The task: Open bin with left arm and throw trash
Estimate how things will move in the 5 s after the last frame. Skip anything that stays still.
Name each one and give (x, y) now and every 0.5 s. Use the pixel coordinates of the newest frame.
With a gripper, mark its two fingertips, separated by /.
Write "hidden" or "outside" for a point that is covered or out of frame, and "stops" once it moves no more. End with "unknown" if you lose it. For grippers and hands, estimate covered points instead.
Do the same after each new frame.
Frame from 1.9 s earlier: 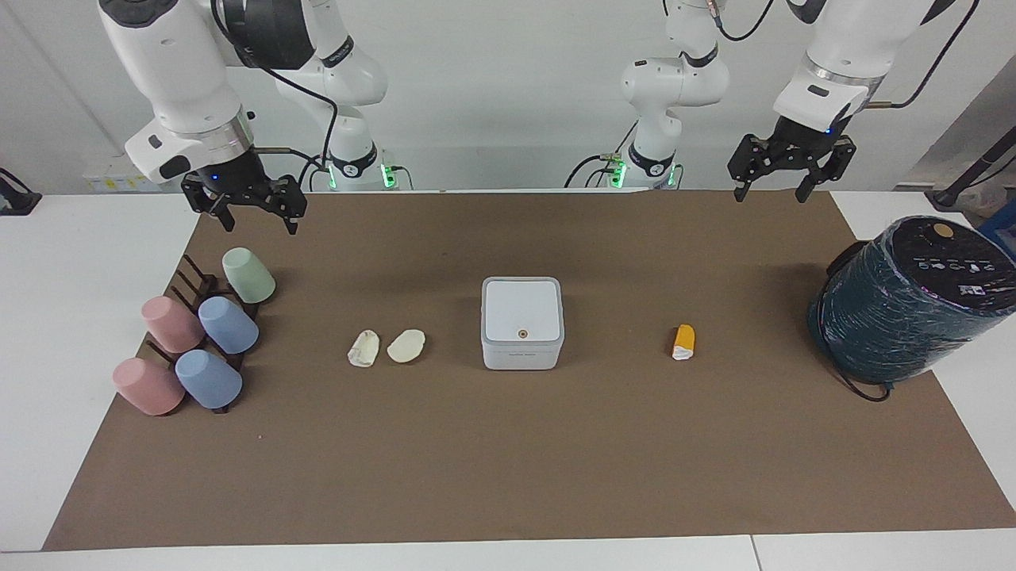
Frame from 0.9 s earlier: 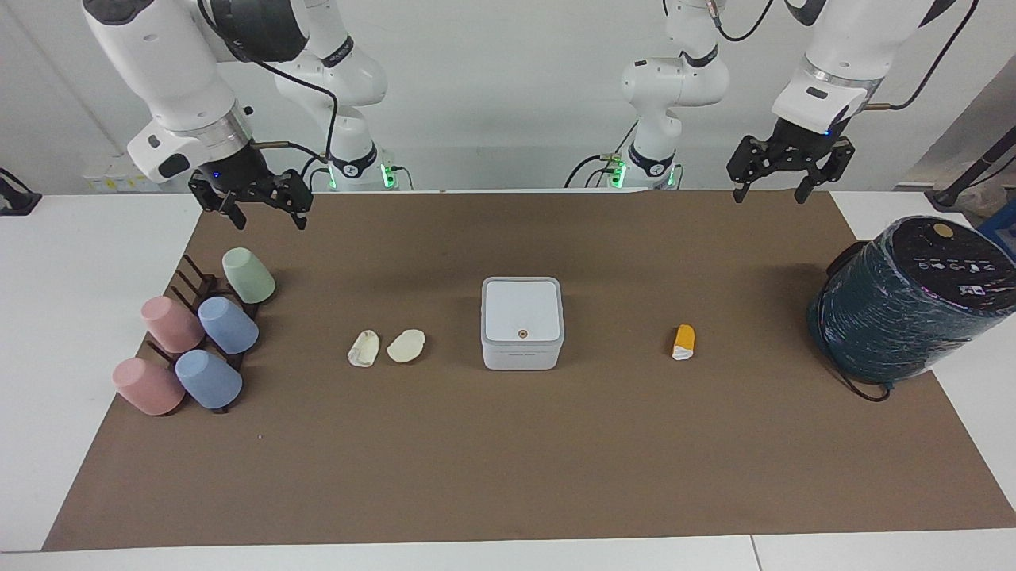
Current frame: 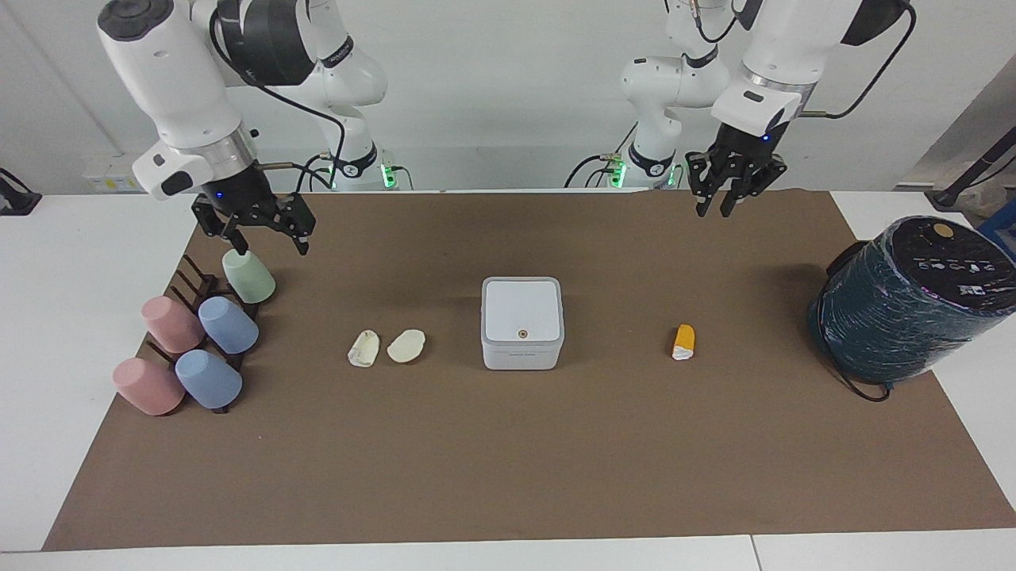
crumpled cream scrap: (364, 349) (364, 349) (364, 349) (364, 349) (370, 349) (382, 347) (399, 335) (455, 322) (496, 320) (511, 320) (507, 325)
robot's left gripper: (669, 223)/(685, 224) (591, 272)/(605, 272) (544, 308)/(558, 308) (515, 317)/(523, 317) (514, 319)/(515, 319) (511, 326)/(512, 326) (534, 316)/(536, 316) (607, 324)/(610, 324) (661, 340)/(681, 340) (676, 334)/(716, 340) (665, 333)/(702, 343)
robot's right gripper: (265, 295)/(318, 295) (309, 338)/(356, 336) (322, 343)/(367, 340) (332, 349)/(366, 347) (362, 351)/(362, 351) (374, 348)/(374, 348) (397, 330)/(397, 331) (443, 321)/(443, 321) (490, 322)/(490, 322) (493, 323)/(502, 331) (447, 327)/(475, 350)

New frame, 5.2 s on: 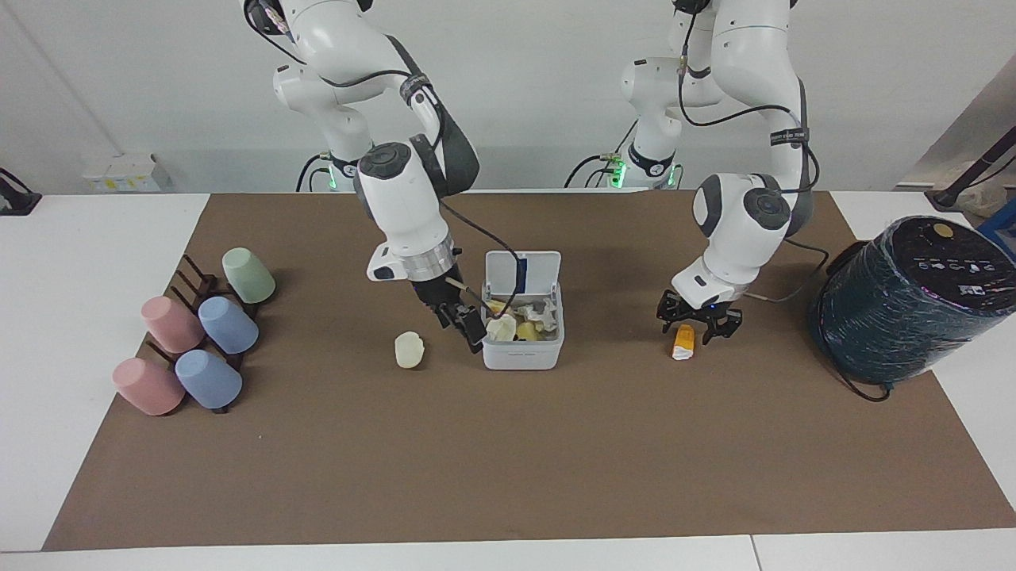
oval cream scrap: (410, 351) (410, 351) (410, 351) (409, 351) (406, 352) (408, 355) (429, 339) (466, 333) (502, 326) (511, 317) (530, 305)
orange and white scrap: (683, 343) (678, 343) (658, 341) (607, 328) (555, 323) (512, 332) stops
robot's left gripper: (662, 335)/(697, 345) (669, 341)/(686, 346) (663, 343)/(682, 347) (574, 318)/(593, 321) (524, 312)/(543, 314) (504, 302)/(552, 308) (624, 303)/(676, 301) (753, 279)/(806, 277) (760, 244)/(815, 242) (756, 249)/(810, 247) (753, 249)/(807, 247)
robot's right gripper: (430, 333)/(462, 354) (387, 349)/(424, 362) (378, 352)/(420, 354) (381, 351)/(423, 348) (403, 356)/(418, 355) (402, 356)/(407, 356) (428, 338)/(432, 339) (490, 332)/(494, 334) (506, 315)/(517, 319) (483, 310)/(525, 318) (463, 314)/(506, 323)

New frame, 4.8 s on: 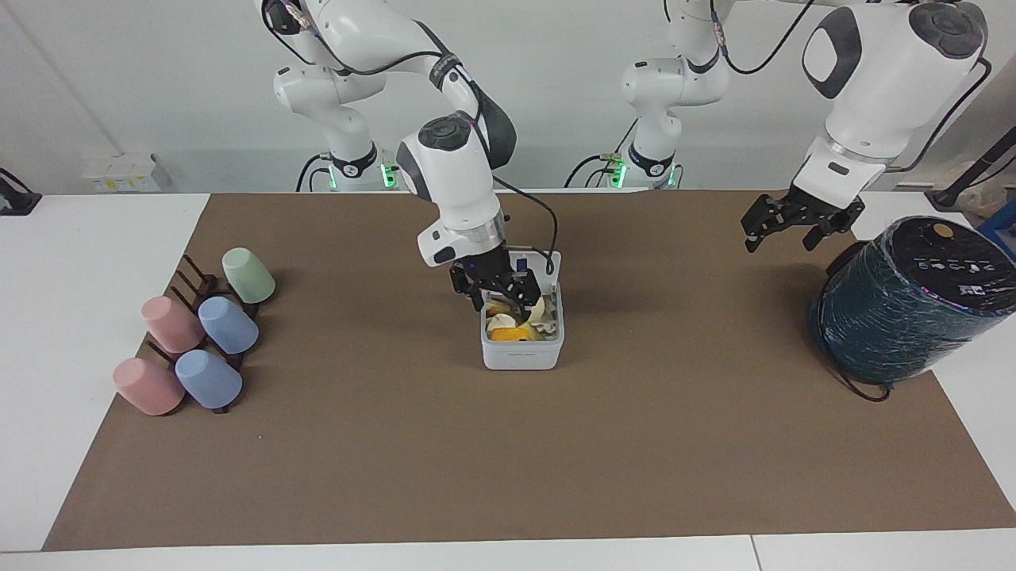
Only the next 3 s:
robot's right gripper: (478, 310)/(521, 319) (405, 316)/(450, 325) (314, 276)/(363, 285) (280, 263)/(338, 264) (271, 255)/(329, 254) (279, 251)/(335, 249) (282, 249)/(338, 247)

